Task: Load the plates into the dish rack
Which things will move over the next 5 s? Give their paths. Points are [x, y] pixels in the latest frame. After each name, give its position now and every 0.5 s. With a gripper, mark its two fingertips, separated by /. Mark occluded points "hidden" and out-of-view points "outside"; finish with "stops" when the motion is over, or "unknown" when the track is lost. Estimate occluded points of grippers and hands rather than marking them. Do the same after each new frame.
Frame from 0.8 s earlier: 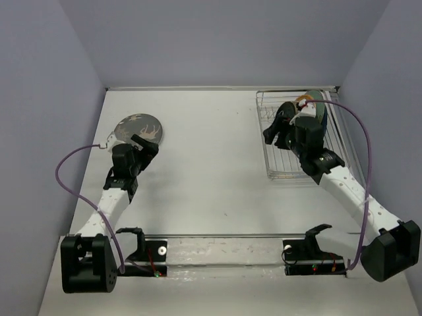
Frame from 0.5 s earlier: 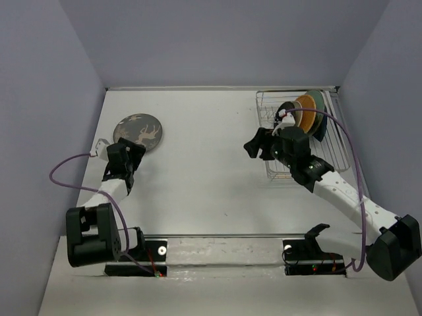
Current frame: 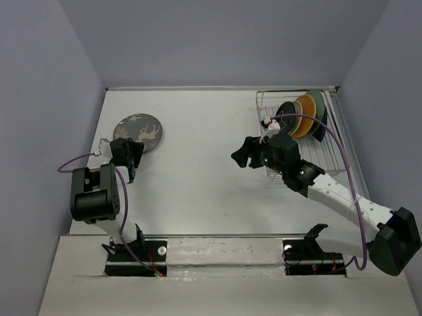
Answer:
gray plate with reindeer pattern: [138, 133] [145, 126] [176, 139] [192, 150] [202, 150] [227, 134] [286, 98] [279, 106] [276, 112] stops
robot's left gripper: [138, 154]/[141, 143] [140, 143]/[140, 143] [168, 153]/[168, 153] [175, 164]/[175, 164] [178, 168]/[179, 167] [173, 151]/[183, 150] [168, 154]/[185, 159] [171, 158]/[188, 164] [169, 158]/[187, 163] [168, 157]/[186, 163] [158, 155]/[177, 164]
robot's right gripper: [231, 155]/[244, 152] [230, 155]/[243, 153] [208, 147]/[225, 144] [212, 143]/[228, 141] [212, 152]/[212, 152] [237, 132]/[238, 132] [297, 97]/[299, 98] [289, 105]/[291, 105] [280, 106]/[295, 107] [281, 97]/[304, 100] [270, 163]/[281, 155]

